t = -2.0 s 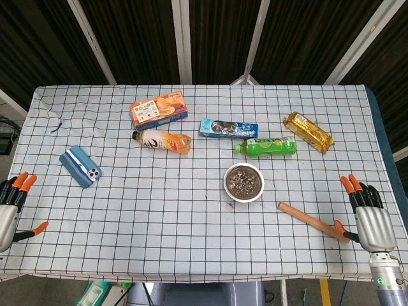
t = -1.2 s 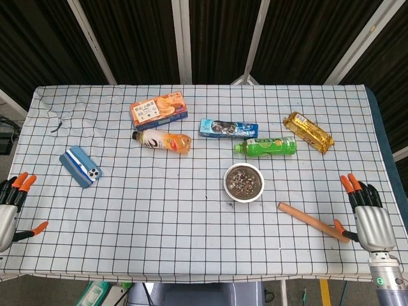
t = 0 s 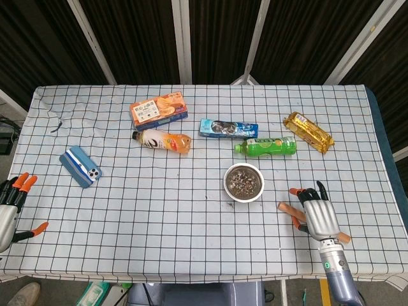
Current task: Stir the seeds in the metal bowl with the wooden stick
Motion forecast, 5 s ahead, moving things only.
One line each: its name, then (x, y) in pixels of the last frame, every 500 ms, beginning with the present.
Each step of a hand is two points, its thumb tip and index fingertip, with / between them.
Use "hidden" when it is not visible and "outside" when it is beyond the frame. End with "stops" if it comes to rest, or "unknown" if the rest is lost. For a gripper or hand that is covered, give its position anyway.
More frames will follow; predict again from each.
wooden stick: (314, 222) (314, 222) (314, 222) (314, 222) (314, 223) (315, 224) (314, 224) (310, 204) (320, 170) (296, 160) (275, 157)
right robot hand: (292, 216)/(290, 190) (291, 218)/(288, 192) (289, 217)/(288, 198) (286, 215)/(285, 200) (285, 216)/(284, 203) (284, 216)/(285, 207) (285, 214)/(285, 205) (288, 195)/(289, 184) (326, 157)/(335, 149) (305, 149)/(315, 140) (283, 147)/(293, 138)

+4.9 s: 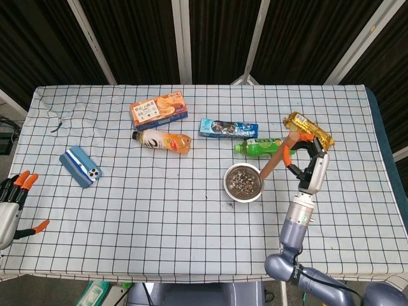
wooden stick: (278, 156) (264, 159) (259, 163) (255, 168) (251, 170) (254, 166) (252, 170) (256, 158) (297, 148) (331, 177) (323, 203)
right robot hand: (286, 146)/(296, 137) (271, 149)/(280, 141) (265, 154)/(275, 145) (259, 160)/(267, 151) (254, 161)/(261, 152) (256, 158)/(264, 149) (252, 161)/(260, 153) (256, 152)/(263, 140) (293, 145)/(298, 131) (315, 173)/(316, 160) (303, 205)/(300, 194)

